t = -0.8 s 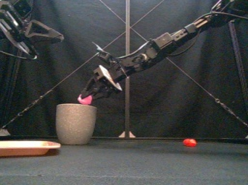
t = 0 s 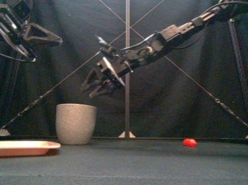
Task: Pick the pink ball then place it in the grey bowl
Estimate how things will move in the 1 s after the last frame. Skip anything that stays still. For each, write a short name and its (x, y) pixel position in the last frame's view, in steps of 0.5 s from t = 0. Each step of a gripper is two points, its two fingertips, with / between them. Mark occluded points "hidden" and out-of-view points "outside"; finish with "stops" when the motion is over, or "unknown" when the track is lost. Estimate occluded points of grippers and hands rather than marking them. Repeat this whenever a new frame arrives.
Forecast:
left gripper: (62, 41)/(60, 43) (61, 44)/(59, 47) (60, 46)/(59, 48)
right gripper: (81, 91)/(90, 97) (121, 63)/(125, 72) (162, 52)/(158, 64)

